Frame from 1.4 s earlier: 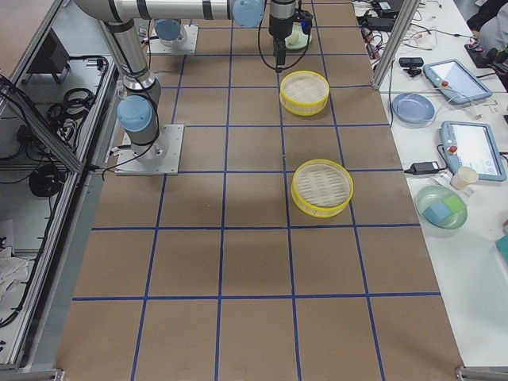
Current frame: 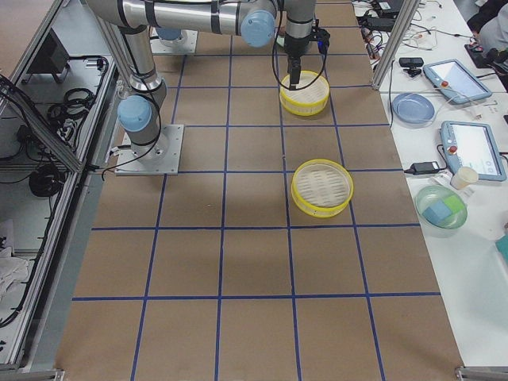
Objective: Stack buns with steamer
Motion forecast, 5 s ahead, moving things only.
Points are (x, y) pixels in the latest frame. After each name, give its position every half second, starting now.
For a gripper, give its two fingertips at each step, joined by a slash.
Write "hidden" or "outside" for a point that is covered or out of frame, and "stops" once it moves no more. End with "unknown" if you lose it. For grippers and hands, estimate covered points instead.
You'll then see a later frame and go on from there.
yellow steamer tray: (322, 188) (322, 188) (322, 188) (322, 188) (322, 188) (322, 188) (321, 188) (319, 189) (317, 190) (319, 184) (322, 157)
white bun: hidden hidden hidden (292, 38) (296, 34) (306, 30) (313, 36) (309, 54) (305, 73) (309, 89) (310, 90)
robot's left gripper: outside outside/(289, 7) (293, 21)/(291, 29) (293, 33)/(291, 40) (294, 36)/(294, 38) (304, 27)/(305, 28) (314, 39)/(314, 39) (305, 63)/(306, 63) (299, 75)/(301, 75) (304, 62)/(311, 64) (305, 29)/(311, 32)
robot's right gripper: (290, 73)/(291, 90) (301, 91)/(304, 108) (319, 129)/(326, 148) (329, 169)/(339, 189) (331, 187)/(342, 208) (332, 194)/(344, 214) (327, 200)/(336, 219) (325, 208)/(329, 216) (326, 211)/(327, 214) (330, 207)/(330, 209) (331, 180)/(332, 182)

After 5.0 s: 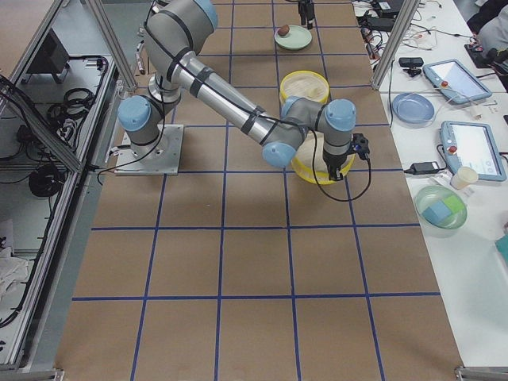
yellow steamer tray: (322, 156) (318, 131) (314, 105) (310, 80) stops
brown bun: (283, 31) hidden hidden hidden hidden hidden hidden (290, 16) (291, 8) (294, 9) (297, 11)
robot's left gripper: (304, 27)/(310, 30) (289, 6)/(291, 14) (281, 12)/(283, 21) (283, 22)/(285, 30) (283, 28)/(285, 35) (283, 31)/(284, 33) (286, 27)/(286, 28) (291, 15)/(291, 16) (292, 9)/(292, 10) (294, 8)/(294, 9) (298, 12)/(299, 13)
robot's right gripper: (331, 177)/(332, 179) (327, 133)/(327, 135) (315, 101)/(315, 103) (308, 93)/(308, 95) (305, 96)/(304, 98) stops

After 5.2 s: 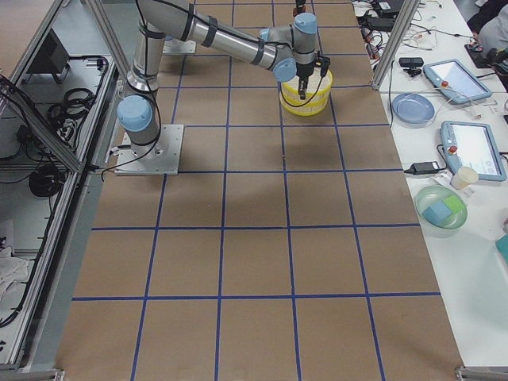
brown bun: (298, 12) hidden hidden (312, 56) (309, 64) (305, 76) (294, 78) (290, 78) stops
robot's left gripper: (299, 13)/(300, 14) (306, 19)/(307, 19) (310, 36)/(311, 36) (311, 54)/(312, 54) (305, 58)/(317, 58) (305, 57)/(318, 56) (307, 44)/(317, 46) (296, 19)/(302, 25) outside/(285, 1) outside outside
robot's right gripper: (303, 97)/(303, 99) (305, 89)/(302, 100) (287, 67)/(285, 81) (266, 47)/(268, 62) stops

